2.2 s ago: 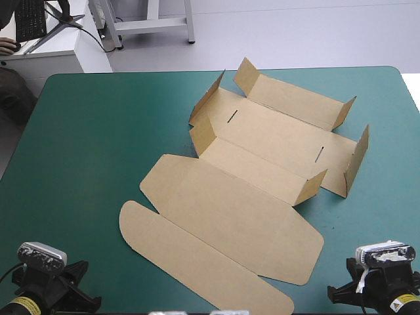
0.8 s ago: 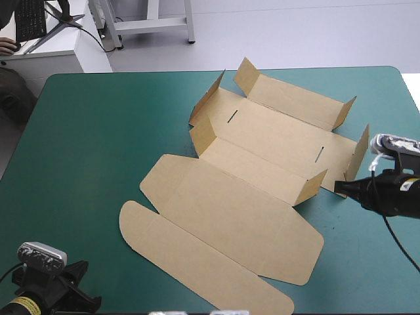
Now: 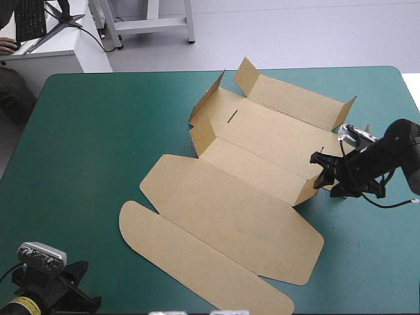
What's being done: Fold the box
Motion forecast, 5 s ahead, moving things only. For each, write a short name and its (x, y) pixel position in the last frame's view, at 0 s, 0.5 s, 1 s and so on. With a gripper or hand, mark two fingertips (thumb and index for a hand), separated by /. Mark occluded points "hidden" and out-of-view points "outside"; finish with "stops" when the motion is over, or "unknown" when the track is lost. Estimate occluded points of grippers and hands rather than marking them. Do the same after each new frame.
brown cardboard box: (247, 186) (247, 186) (247, 186) (247, 186) (247, 187) (254, 186) (251, 180) (233, 192) (209, 213) (199, 218) (196, 215)
right gripper: (314, 188)/(331, 196) (305, 189)/(321, 199) (303, 183)/(318, 192) (306, 186)/(315, 190) (308, 187)/(312, 189) (315, 175)/(319, 177) (300, 147)/(303, 147) (263, 144)/(266, 142) (223, 157)/(225, 154) (204, 161)/(205, 157) (201, 158)/(201, 155)

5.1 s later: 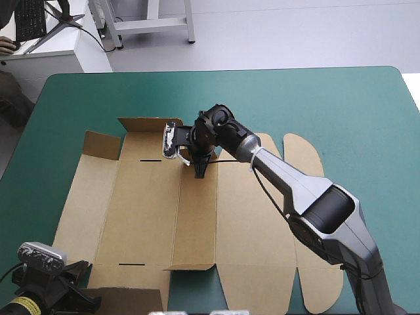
left gripper: (87, 262)/(89, 264) (87, 262)/(89, 264) (87, 262)/(89, 264) (87, 262)/(89, 264) (87, 262)/(89, 264) (87, 261)/(89, 263) (94, 242)/(96, 244) (104, 219)/(107, 221) (116, 215)/(118, 217) (129, 199)/(132, 201) (131, 166)/(134, 168)
right gripper: (200, 157)/(200, 154) (203, 153)/(207, 136) (245, 122)/(254, 104) (327, 96)/(343, 87) (369, 138)/(388, 132) (368, 174)/(386, 170) (363, 172)/(382, 168) (363, 171)/(381, 167) stops

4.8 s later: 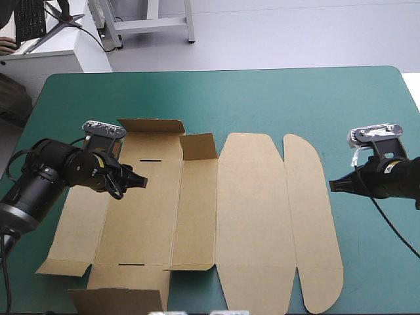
left gripper: (130, 167)/(133, 169) (118, 155)/(121, 158) (69, 152)/(72, 163) (37, 167)/(42, 183) (29, 184)/(36, 201) (46, 195)/(53, 208) (63, 216)/(71, 222) (77, 224)/(84, 224) (90, 220)/(96, 219) (91, 224)/(95, 223) (87, 220)/(91, 219)

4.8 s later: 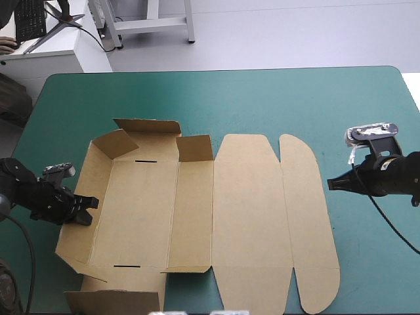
brown cardboard box: (197, 215) (201, 213) (211, 209) (234, 207) (239, 207) (248, 196) (248, 193) stops
left gripper: (86, 224)/(90, 224) (88, 209)/(92, 209) (103, 187)/(107, 188) (145, 163)/(149, 166) (206, 120)/(206, 125) (212, 105)/(212, 110) (216, 107)/(216, 112) stops
right gripper: (359, 169)/(377, 165) (359, 169)/(377, 165) (359, 169)/(377, 165) (359, 169)/(377, 165) (359, 169)/(377, 165) (358, 169)/(374, 166) (353, 168)/(363, 166) (347, 157)/(352, 155) (338, 131)/(342, 129) (328, 74)/(331, 72) (312, 93)/(315, 91)
human hand: (9, 39)/(17, 42) (5, 32)/(12, 35) (13, 22)/(19, 21) (21, 14)/(29, 8) (20, 14)/(28, 8) (20, 14)/(28, 8) (20, 13)/(28, 7) (23, 14)/(30, 8) (22, 14)/(29, 8) (24, 13)/(31, 6) (21, 20)/(28, 13)

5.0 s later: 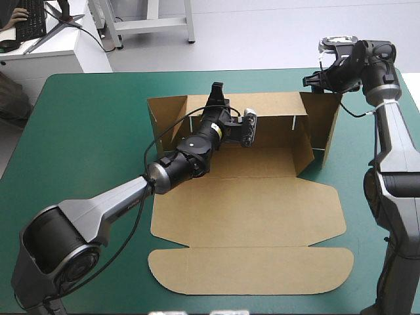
brown cardboard box: (248, 192) (248, 192) (245, 192) (245, 192) (243, 193) (235, 192) (230, 192) (231, 191) (232, 190) (234, 189) (244, 192)
right gripper: (312, 93)/(315, 91) (311, 97)/(314, 96) (315, 115)/(318, 114) (307, 136)/(309, 134) (303, 142)/(304, 140) (298, 144)/(300, 142) (293, 143)/(295, 141) (289, 142)/(291, 139) (281, 144)/(284, 142) (275, 145)/(277, 143) (277, 135)/(280, 133)
human hand: (21, 20)/(28, 13) (28, 18)/(35, 11) (27, 18)/(35, 12) (24, 17)/(31, 10) (14, 29)/(22, 29) (9, 37)/(16, 41) stops

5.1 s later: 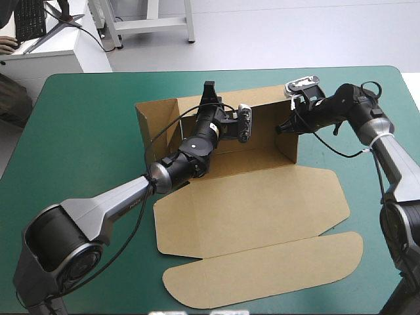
brown cardboard box: (245, 192) (247, 193) (248, 198) (247, 198) (251, 213) (248, 213) (243, 208) (238, 203) (238, 202) (240, 205) (243, 207)
left gripper: (213, 105)/(213, 110) (232, 99)/(228, 130) (251, 108)/(247, 144) (248, 98)/(250, 139) (172, 82)/(197, 119) (129, 89)/(155, 117) (97, 102)/(118, 119) (66, 114)/(82, 121) (62, 117)/(77, 122) (65, 120)/(79, 125) (66, 121)/(80, 127)
right gripper: (278, 133)/(281, 132) (278, 133)/(280, 132) (277, 132)/(280, 131) (277, 132)/(281, 131) (287, 147)/(290, 146) (287, 143)/(291, 142) (285, 134)/(289, 133) (283, 125)/(287, 123) (284, 134)/(302, 132) (277, 145)/(290, 143) (280, 148)/(285, 146)

